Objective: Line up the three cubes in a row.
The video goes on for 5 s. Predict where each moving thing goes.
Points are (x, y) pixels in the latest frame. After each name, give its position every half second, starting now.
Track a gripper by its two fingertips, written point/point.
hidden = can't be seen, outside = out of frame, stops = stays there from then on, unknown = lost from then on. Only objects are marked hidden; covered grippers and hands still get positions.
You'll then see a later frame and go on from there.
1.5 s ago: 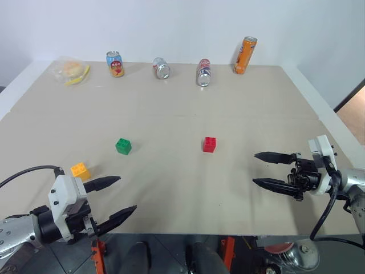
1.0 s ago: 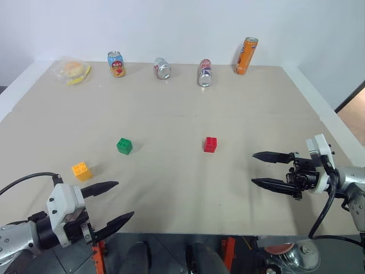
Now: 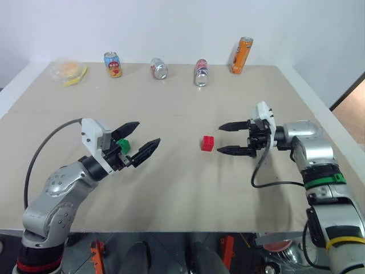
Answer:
red cube: (208, 143) (207, 143) (207, 143) (207, 149) (206, 175) (206, 179) stops
green cube: (123, 146) hidden hidden hidden (123, 146) (123, 146) (123, 146) (122, 146) (121, 146) (147, 156) (166, 177)
left gripper: (140, 122)/(160, 138) (148, 123)/(168, 141) (157, 123)/(176, 144) (163, 133)/(179, 158) (161, 155)/(170, 185) (158, 153)/(167, 181) (147, 142)/(159, 164) (134, 141)/(147, 154) (123, 140)/(134, 145) (152, 150)/(158, 160) (173, 171)/(176, 184)
right gripper: (218, 128)/(216, 150) (213, 131)/(210, 148) (207, 134)/(205, 147) (204, 142)/(202, 154) (201, 168)/(202, 182) (199, 169)/(202, 186) (192, 155)/(198, 182) (187, 135)/(188, 161) (183, 119)/(180, 144) (196, 128)/(195, 155) (209, 136)/(208, 164)

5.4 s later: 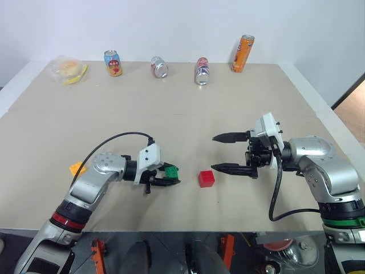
red cube: (206, 179) (206, 179) (205, 178) (205, 178) (203, 178) (200, 178) (200, 178) (200, 178) (198, 177) (200, 176) (201, 175)
green cube: (172, 174) (172, 179) (172, 181) (171, 181) (169, 181) (166, 181) (165, 180) (165, 180) (165, 180) (166, 180) (168, 178)
yellow cube: (79, 171) (79, 171) hidden (79, 173) (76, 174) (73, 173) (72, 170) (113, 163) (133, 176) (135, 179) (137, 179)
left gripper: (179, 168)/(181, 181) (179, 170)/(181, 189) (173, 153)/(180, 175) (110, 144)/(126, 162) (71, 152)/(87, 168) (75, 160)/(85, 179) (79, 162)/(86, 174) (123, 159)/(125, 170) (144, 174)/(143, 186) (145, 176)/(144, 188) (151, 174)/(147, 199)
right gripper: (212, 139)/(210, 166) (213, 141)/(211, 168) (210, 138)/(209, 166) (185, 134)/(187, 163) (169, 136)/(173, 166) (170, 140)/(174, 170) (173, 140)/(175, 170) (187, 140)/(188, 169) (195, 145)/(196, 174) (197, 146)/(197, 174) (198, 146)/(198, 175)

